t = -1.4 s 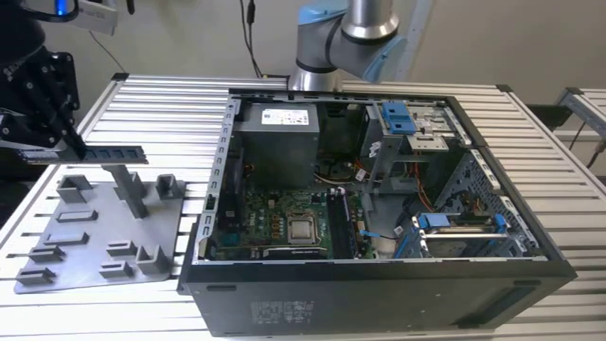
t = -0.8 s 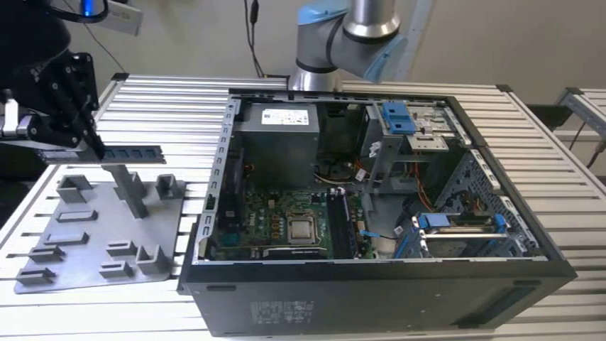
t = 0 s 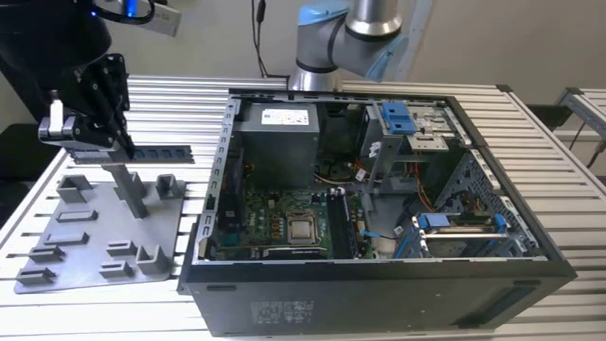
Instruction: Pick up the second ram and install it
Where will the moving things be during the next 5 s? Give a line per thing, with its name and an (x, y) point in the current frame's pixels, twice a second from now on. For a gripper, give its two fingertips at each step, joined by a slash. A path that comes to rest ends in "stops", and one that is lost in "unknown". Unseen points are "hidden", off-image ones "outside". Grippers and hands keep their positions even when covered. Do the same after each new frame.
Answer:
RAM stick: (131, 154) (147, 154) (163, 154) (179, 154) (195, 154) (211, 155) (227, 155) (244, 155) (260, 155) (273, 155) (284, 155)
gripper: (121, 158)/(120, 161) (136, 158)/(135, 161) (152, 158)/(151, 160) (170, 158)/(169, 160) (188, 157)/(188, 160) (206, 157)/(205, 160) (222, 157)/(222, 160) (239, 157)/(239, 160) (255, 157)/(255, 160) (268, 157)/(268, 160) (277, 157)/(277, 160)

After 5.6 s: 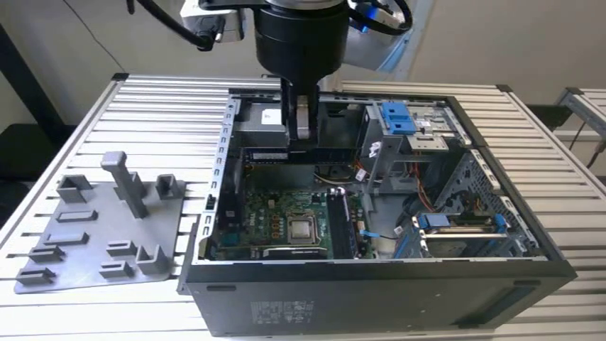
RAM stick: (301, 155) (311, 156) (325, 157) (342, 158) (349, 158) (355, 158) (362, 158) (369, 157) (370, 153) (368, 147) (367, 141)
gripper: (293, 157)/(293, 160) (305, 157)/(305, 160) (317, 158)/(317, 161) (334, 159)/(335, 161) (352, 159)/(352, 162) (359, 159)/(360, 162) (363, 159)/(364, 161) (364, 159)/(365, 161) (363, 156)/(364, 158) (362, 149)/(362, 151) (360, 142)/(361, 144)

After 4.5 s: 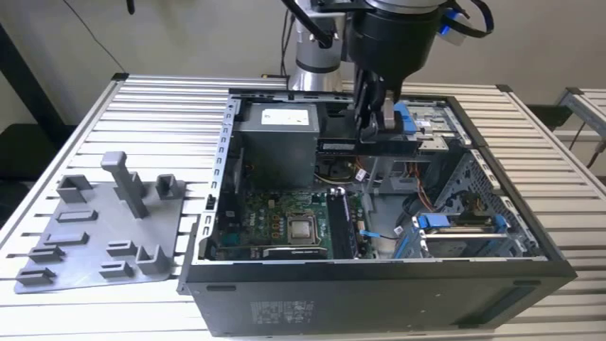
RAM stick: (368, 147) (367, 141) (365, 134) stops
gripper: (362, 149)/(362, 151) (360, 142)/(361, 144) (358, 135)/(359, 137) stops

